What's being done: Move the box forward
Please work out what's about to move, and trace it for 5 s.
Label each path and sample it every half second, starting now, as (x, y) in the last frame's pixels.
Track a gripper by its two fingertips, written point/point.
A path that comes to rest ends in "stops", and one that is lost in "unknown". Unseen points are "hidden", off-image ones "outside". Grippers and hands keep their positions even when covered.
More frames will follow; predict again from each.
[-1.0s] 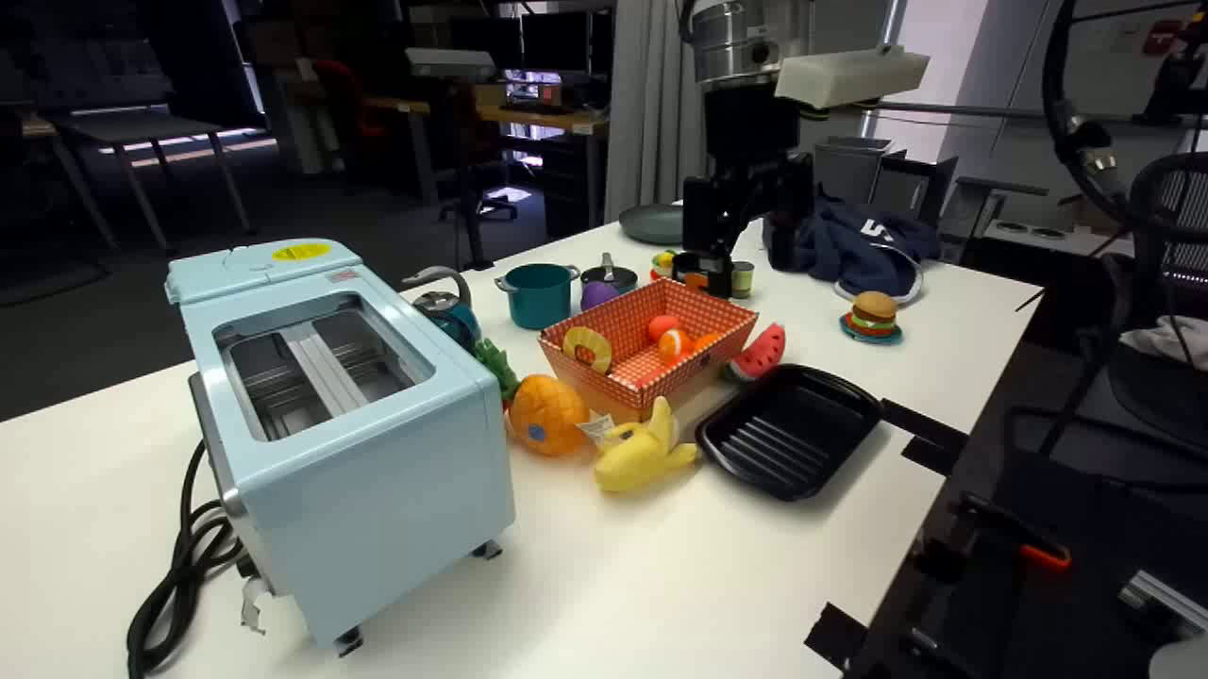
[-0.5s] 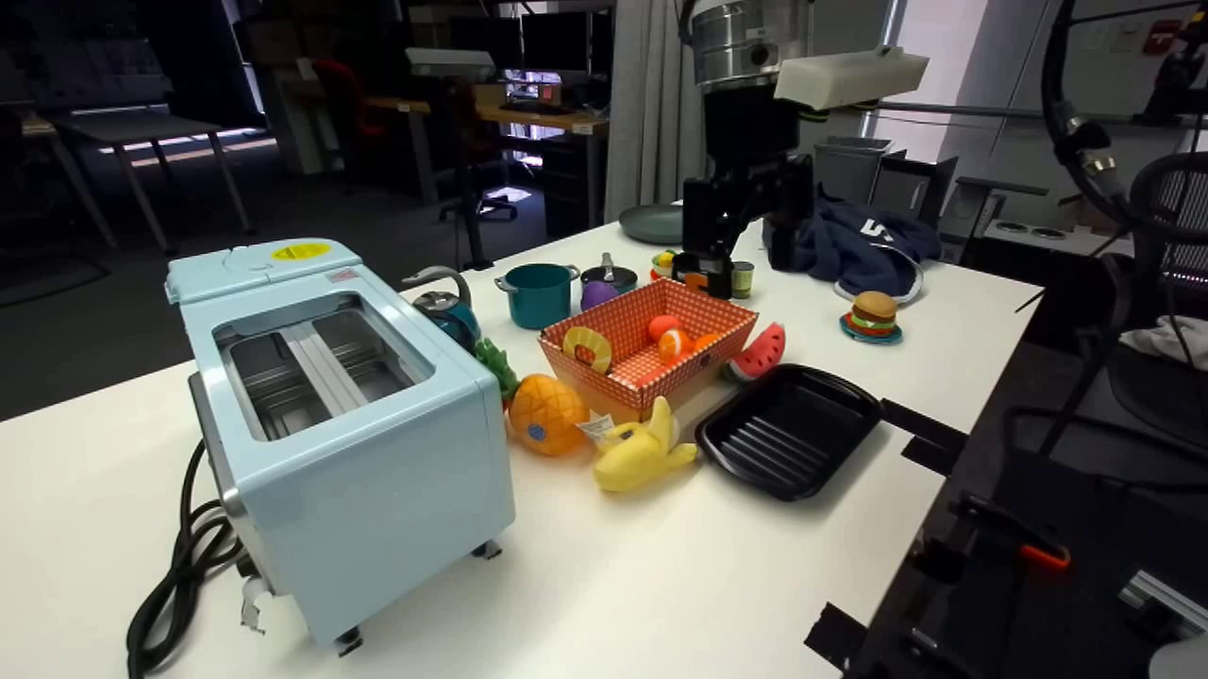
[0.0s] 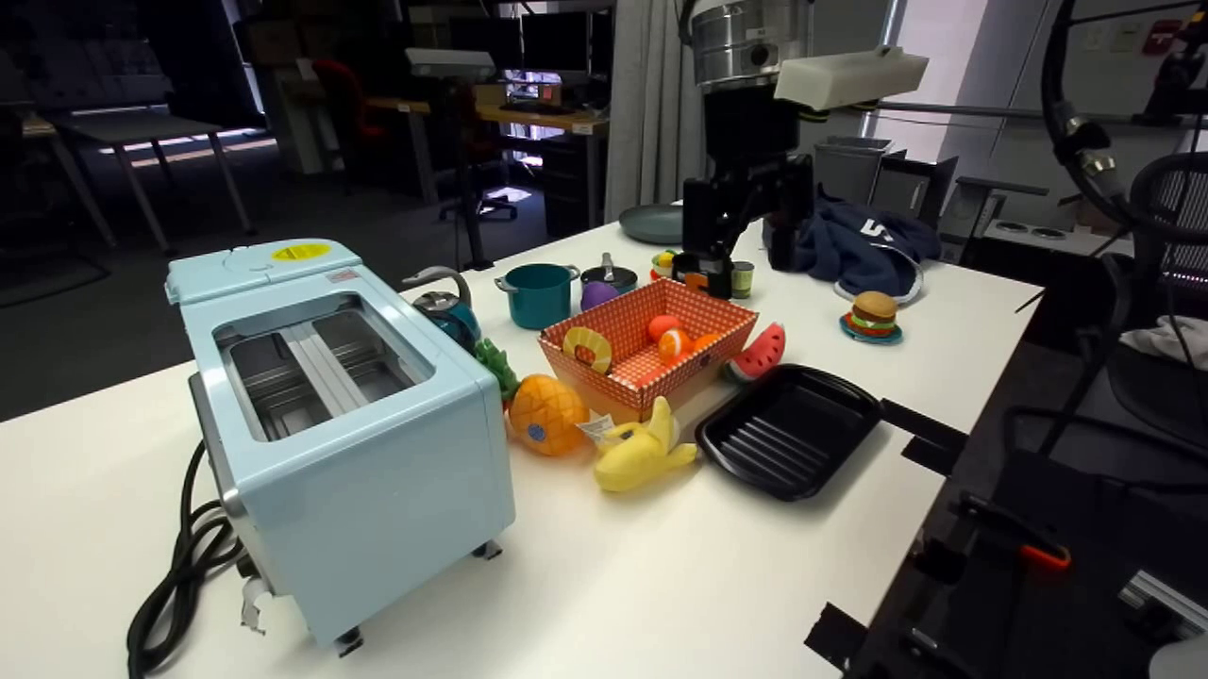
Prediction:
orange checkered box: (649, 351) (649, 351) (649, 351) (649, 351) (651, 352) (655, 348) (659, 342) (664, 336) (658, 344) (645, 335) (630, 320)
black robot gripper: (719, 294)/(781, 266) (707, 301)/(767, 273) (636, 327)/(694, 295) (599, 385)/(647, 345) (613, 389)/(641, 364) (622, 381)/(641, 364) (629, 368)/(643, 356) (636, 355)/(645, 348) (637, 366)/(646, 359) (623, 357)/(632, 349) (597, 338)/(607, 330)

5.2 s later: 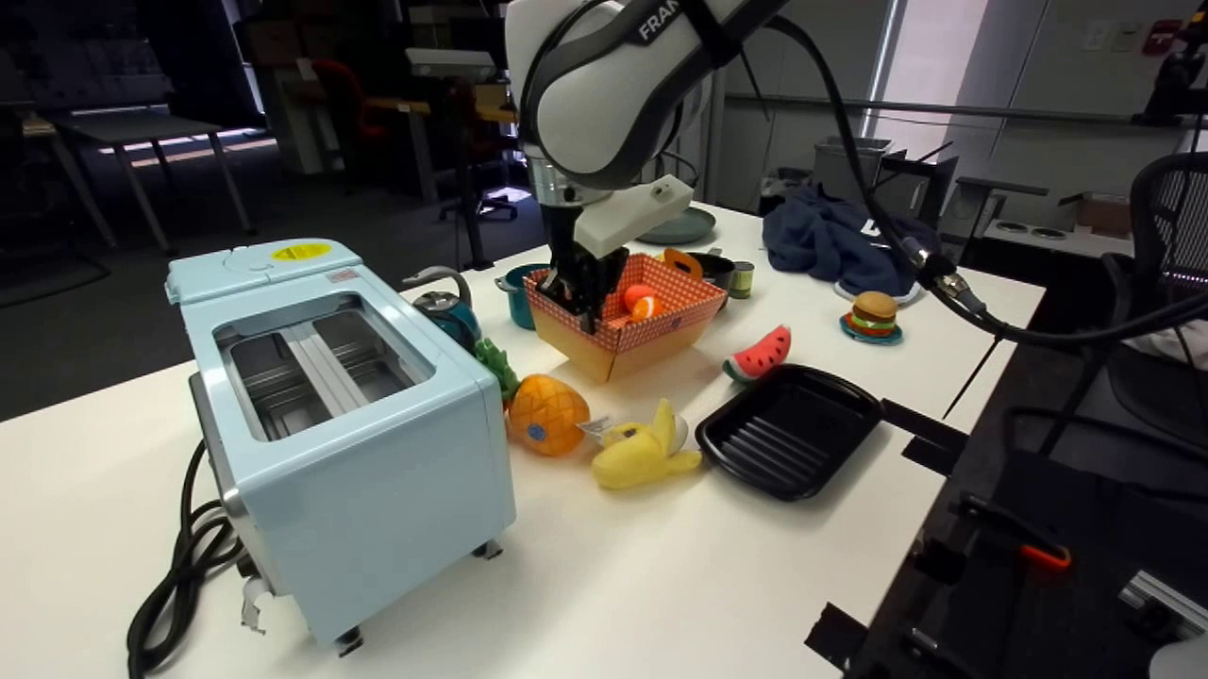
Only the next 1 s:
black robot gripper: (587, 332)/(597, 324) (572, 342)/(590, 327) (549, 338)/(593, 307)

